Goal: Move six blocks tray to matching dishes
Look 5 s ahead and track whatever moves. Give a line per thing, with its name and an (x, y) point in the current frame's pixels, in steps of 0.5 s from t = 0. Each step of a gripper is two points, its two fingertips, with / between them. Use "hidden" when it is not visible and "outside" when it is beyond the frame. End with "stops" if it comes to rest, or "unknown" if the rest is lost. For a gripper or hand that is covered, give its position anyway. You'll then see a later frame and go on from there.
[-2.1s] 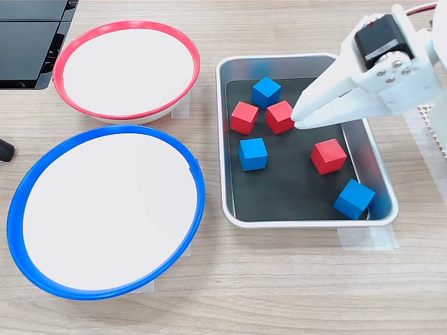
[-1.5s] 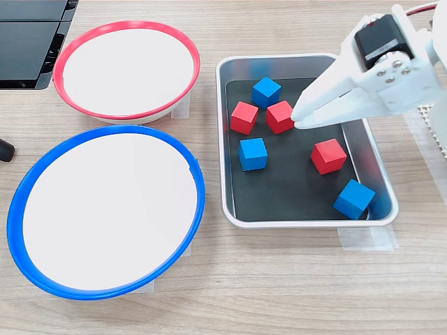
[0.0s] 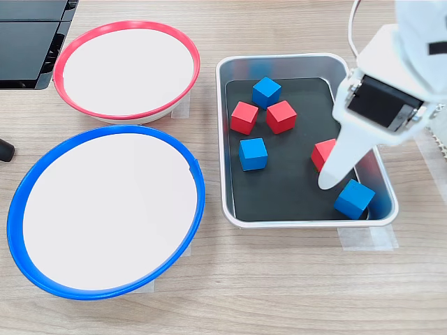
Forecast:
blue cube: (354, 200) (349, 184) (307, 162) (203, 157) (117, 213) (120, 206) stops
blue cube: (253, 154) (253, 154) (253, 154) (253, 154) (253, 154) (253, 155) (252, 159) (233, 164) (142, 215) (106, 235) (106, 235)
red cube: (328, 156) (328, 156) (324, 152) (318, 146) (318, 146) (318, 146) (318, 146) (318, 146) (318, 146) (318, 146) (323, 145)
gripper: (345, 157)/(327, 183) (359, 177)/(347, 203) (358, 175)/(355, 184) (135, 123)/(122, 126) (153, 154)/(146, 157) (255, 121)/(250, 145) (250, 149)/(254, 170) (242, 158)/(238, 168) (152, 182)/(122, 195) (333, 89)/(318, 102) (327, 129)/(309, 145)

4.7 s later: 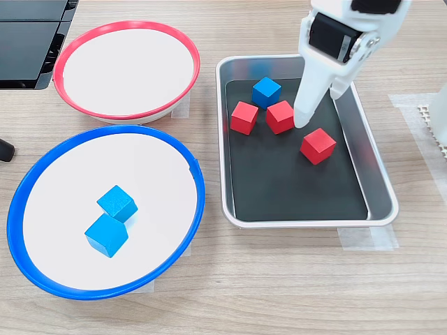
red cube: (318, 146) (327, 144) (205, 80) (136, 69) (124, 78) (124, 78) (124, 78) (124, 78) (122, 79) stops
red cube: (281, 117) (281, 117) (281, 117) (281, 117) (281, 117) (281, 118) (256, 104) (192, 69) (154, 66) (145, 73) (145, 73)
gripper: (330, 101)/(302, 123) (326, 137)/(315, 147) (228, 69)/(218, 71) (151, 54)/(122, 51) (280, 78)/(274, 82) (294, 106)/(274, 126) (284, 109)/(271, 121) (250, 71)/(241, 75) (155, 57)/(131, 57) (248, 61)/(235, 73) (253, 103)/(241, 123)

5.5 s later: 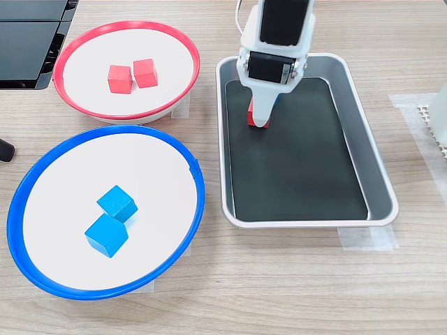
blue cube: (268, 92) (270, 92) (270, 92) (270, 92) (270, 92) (272, 85) (243, 111) (164, 202) (139, 218) (135, 218) (135, 218)
red cube: (259, 112) (208, 70) (136, 86) (118, 98) stops
gripper: (264, 109)/(262, 117) (179, 56)/(168, 58) (170, 67)/(154, 66) (305, 77)/(304, 77) (289, 81)/(256, 67) (279, 92)/(268, 89) (230, 79)/(217, 79) (109, 175)/(62, 182) (245, 107)/(245, 107) (288, 111)/(288, 111) (298, 113)/(298, 113)

